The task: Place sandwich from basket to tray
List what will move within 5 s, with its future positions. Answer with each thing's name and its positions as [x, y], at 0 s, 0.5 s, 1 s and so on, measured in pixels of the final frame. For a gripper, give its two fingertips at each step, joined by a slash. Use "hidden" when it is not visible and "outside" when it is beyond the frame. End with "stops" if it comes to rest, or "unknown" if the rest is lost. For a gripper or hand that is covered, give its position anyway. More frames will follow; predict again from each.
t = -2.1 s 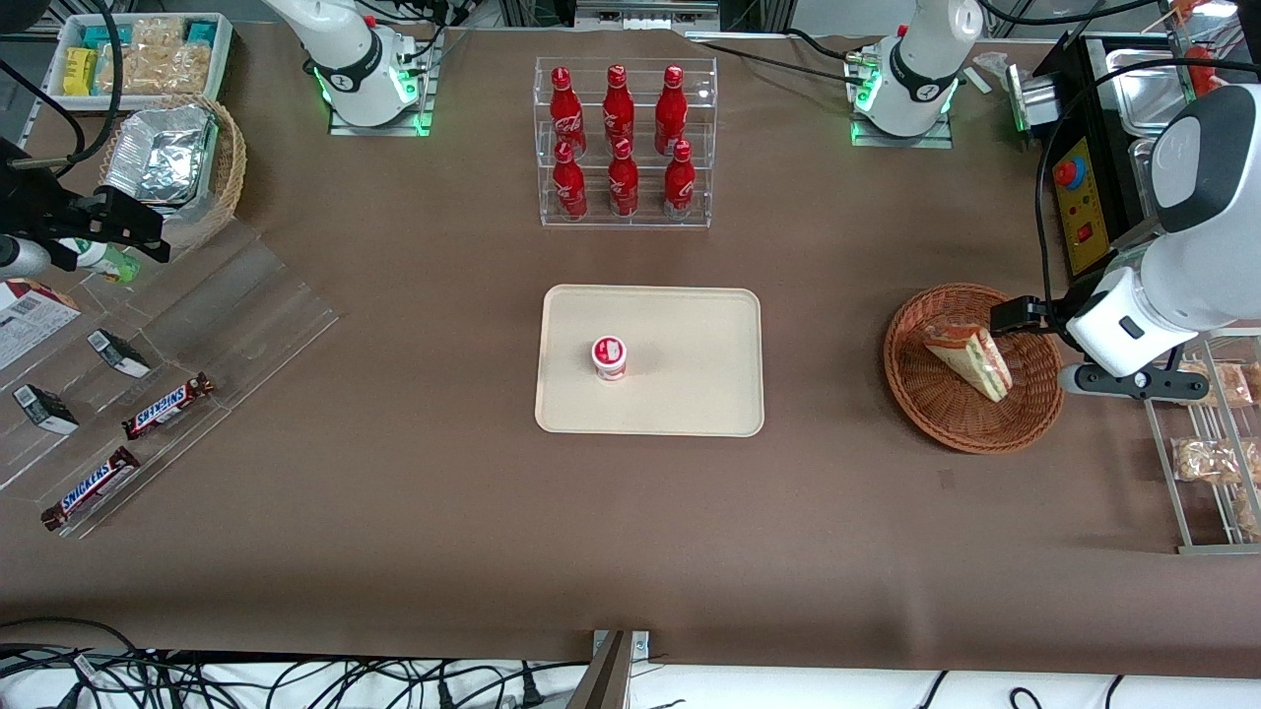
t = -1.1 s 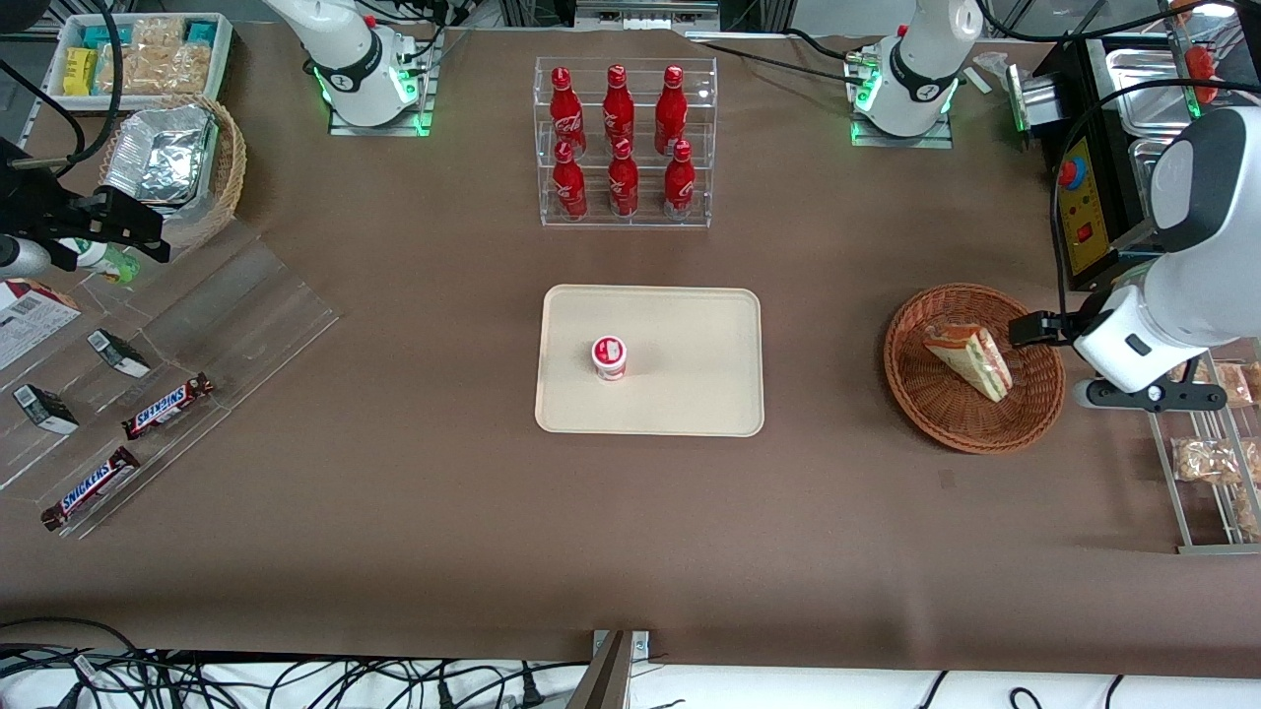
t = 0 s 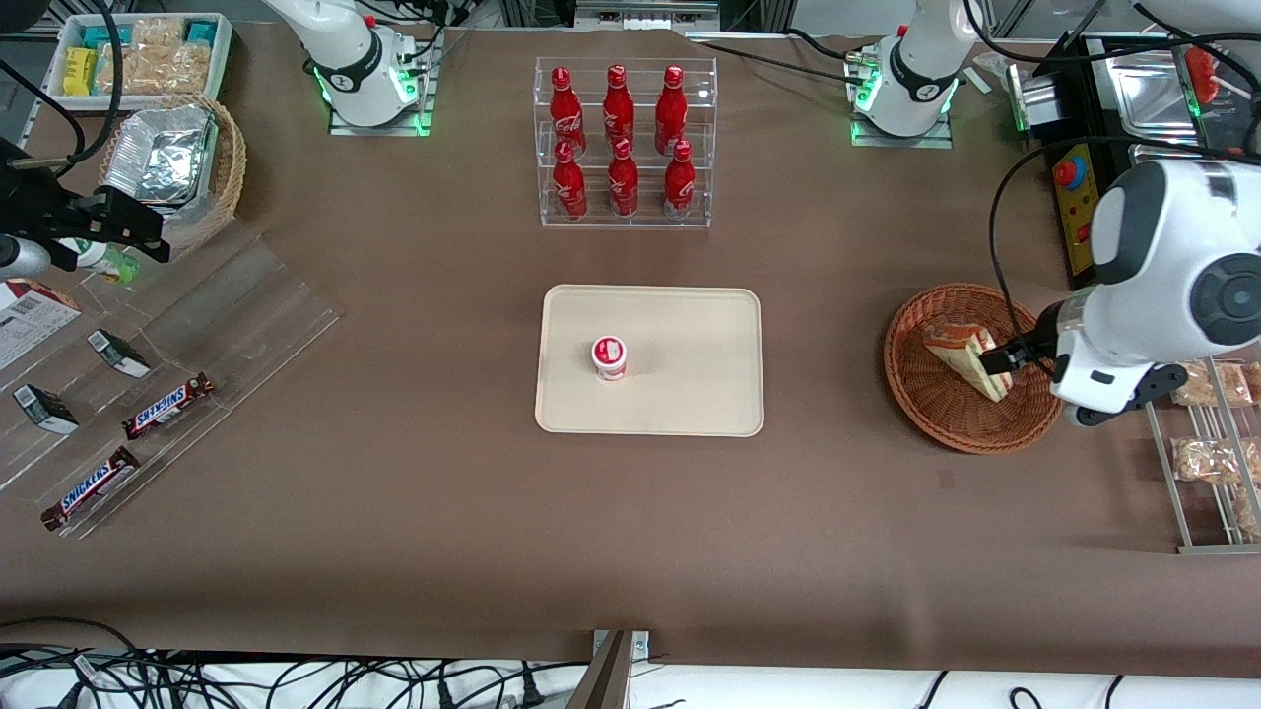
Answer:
wrapped triangular sandwich: [971, 360] [971, 360] [971, 360] [971, 360] [971, 360] [971, 360] [971, 360] [971, 361] [971, 364] [975, 363] [925, 355]
gripper: [990, 358]/[1050, 329] [958, 347]/[1011, 316] [946, 340]/[997, 312] [950, 347]/[1000, 320] [956, 357]/[1001, 326] [951, 361]/[994, 329] [954, 362]/[988, 336] [961, 360]/[981, 345] [960, 362]/[978, 349] [964, 353]/[988, 342] [931, 341]/[959, 334]

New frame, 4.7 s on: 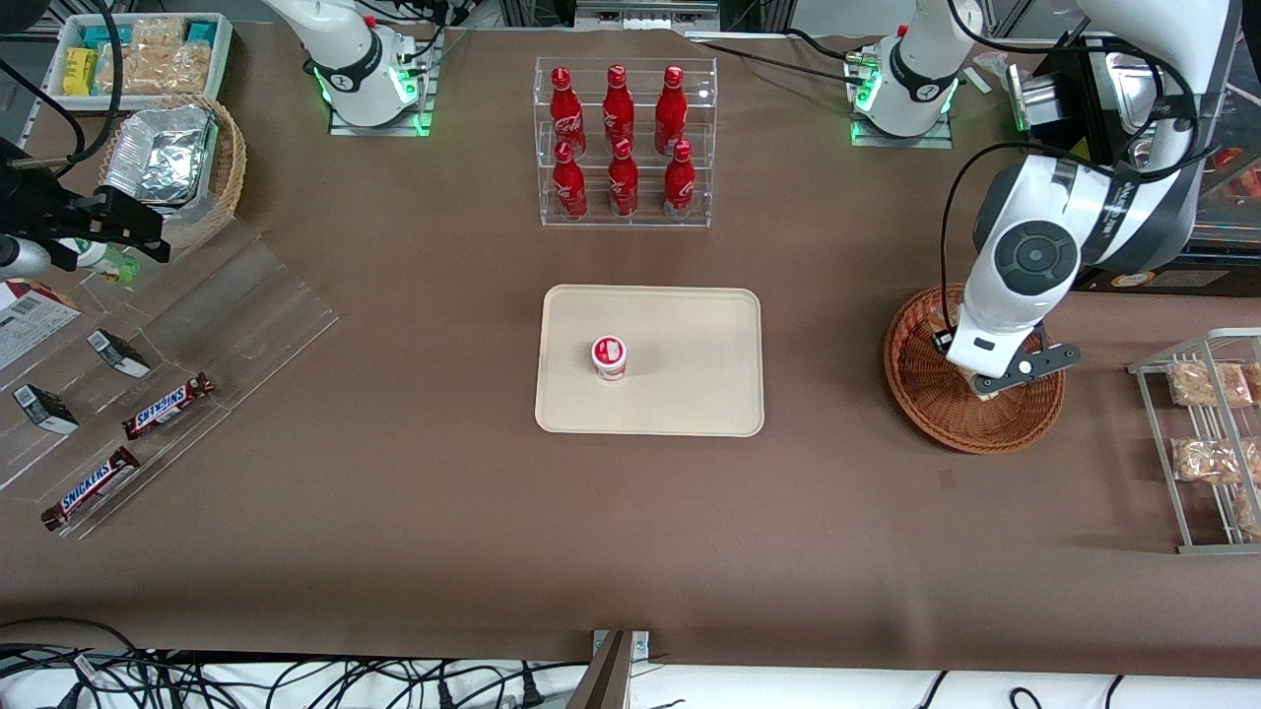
wrapped triangular sandwich: [973, 360] [899, 352] [798, 328] [764, 335] [733, 344] [705, 352] stops
gripper: [961, 347]/[986, 337] [888, 330]/[917, 326] [786, 297]/[814, 295] [716, 309]/[742, 308] [697, 320]/[722, 319] [691, 331]/[715, 330] [689, 331]/[713, 330] [689, 330]/[712, 330] [678, 327]/[716, 326] [671, 322]/[724, 316] [690, 325]/[749, 310]

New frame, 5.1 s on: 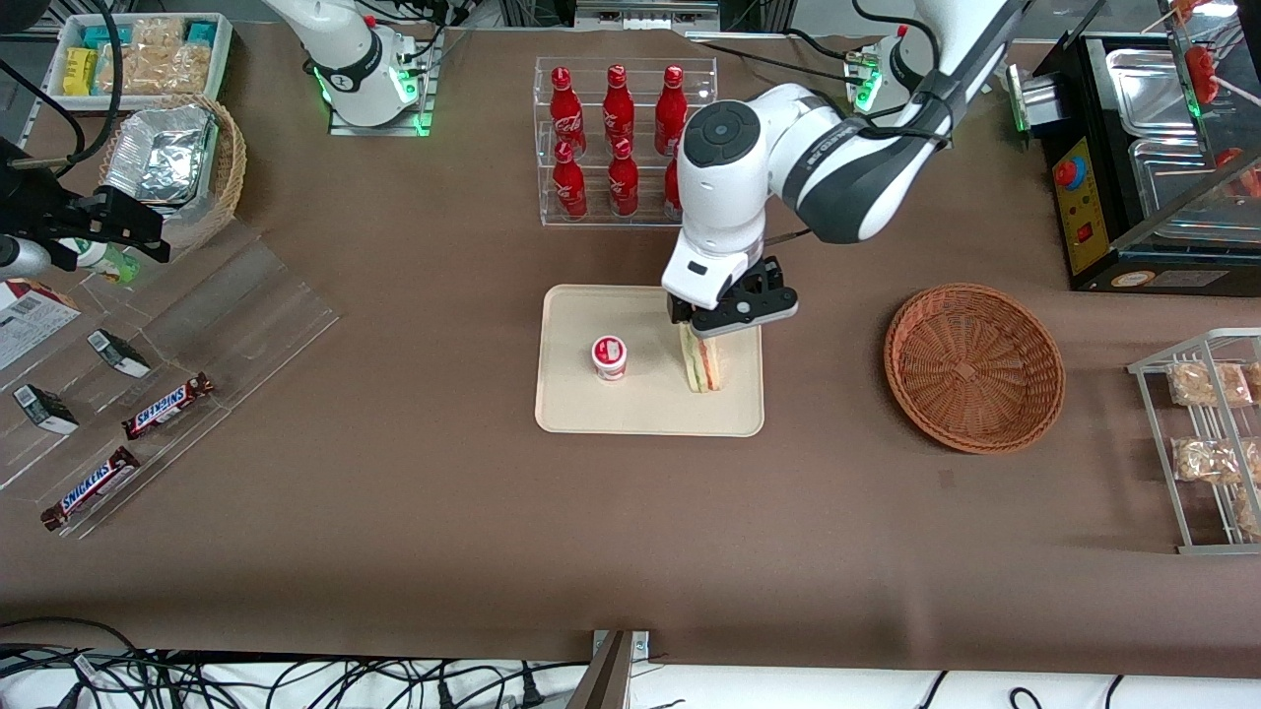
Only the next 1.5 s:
gripper: [695, 327]/[754, 311] [753, 348]/[816, 327] [846, 349]/[918, 338] [960, 351]/[1037, 351]

